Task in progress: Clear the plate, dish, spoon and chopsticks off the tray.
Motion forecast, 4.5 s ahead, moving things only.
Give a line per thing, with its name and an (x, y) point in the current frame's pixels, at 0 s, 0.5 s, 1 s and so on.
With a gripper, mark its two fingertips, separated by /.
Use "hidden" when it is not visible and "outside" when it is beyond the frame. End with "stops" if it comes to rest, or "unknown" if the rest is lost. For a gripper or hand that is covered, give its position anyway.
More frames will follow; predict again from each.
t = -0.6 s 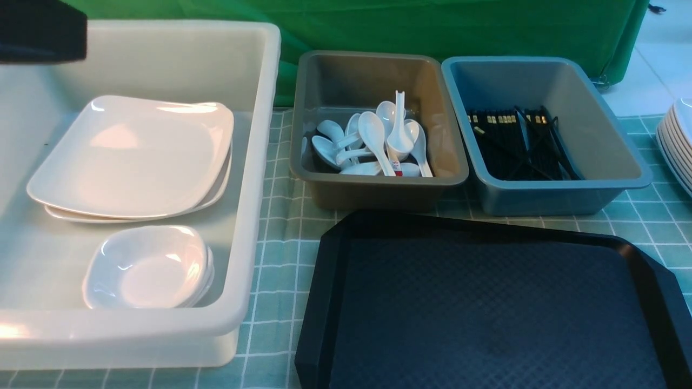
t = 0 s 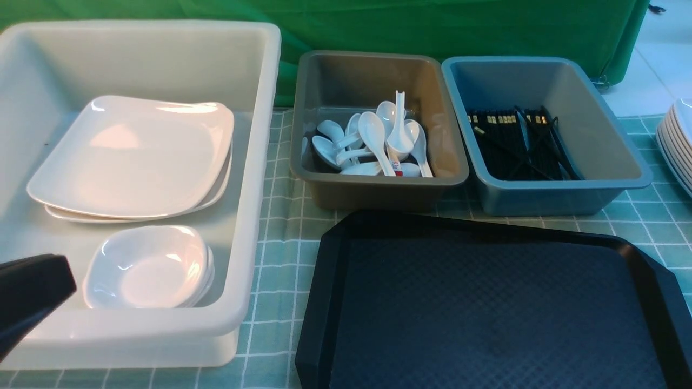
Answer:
robot's left gripper: (58, 272)/(60, 272) (49, 276)/(50, 277) outside (13, 352)/(15, 352) stops

